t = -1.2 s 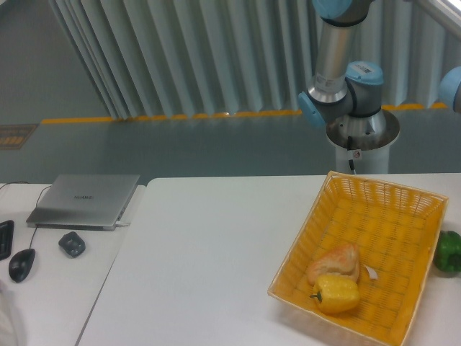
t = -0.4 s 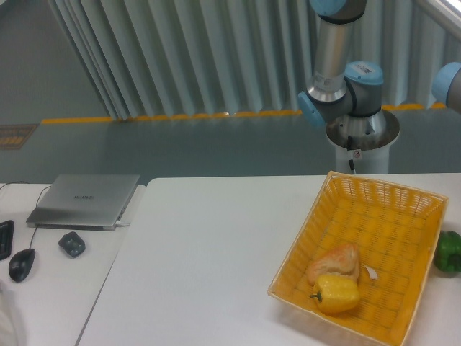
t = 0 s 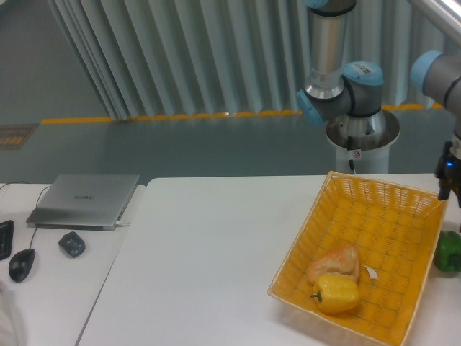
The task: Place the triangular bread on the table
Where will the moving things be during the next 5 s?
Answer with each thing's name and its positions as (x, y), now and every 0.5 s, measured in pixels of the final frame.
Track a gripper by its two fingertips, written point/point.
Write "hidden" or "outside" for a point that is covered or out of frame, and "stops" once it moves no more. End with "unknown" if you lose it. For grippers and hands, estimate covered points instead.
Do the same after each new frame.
triangular bread: (336, 265) (336, 265) (336, 265) (335, 265) (335, 267) (341, 272) (372, 261) (408, 249) (450, 266) hidden hidden
yellow bell pepper: (336, 293) (336, 293) (336, 293) (336, 293) (337, 294) (342, 300) stops
gripper: outside/(441, 199) (412, 230)/(389, 202) (382, 250)/(359, 223) (370, 263)/(347, 235) (362, 272)/(341, 245) (358, 264)/(352, 258) (387, 241)/(386, 240) (415, 234)/(415, 233) outside outside outside

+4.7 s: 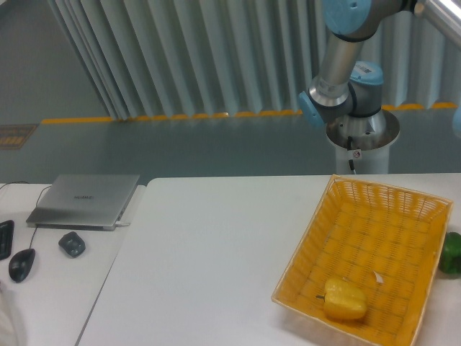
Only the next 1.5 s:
gripper: outside outside outside outside/(457, 192)

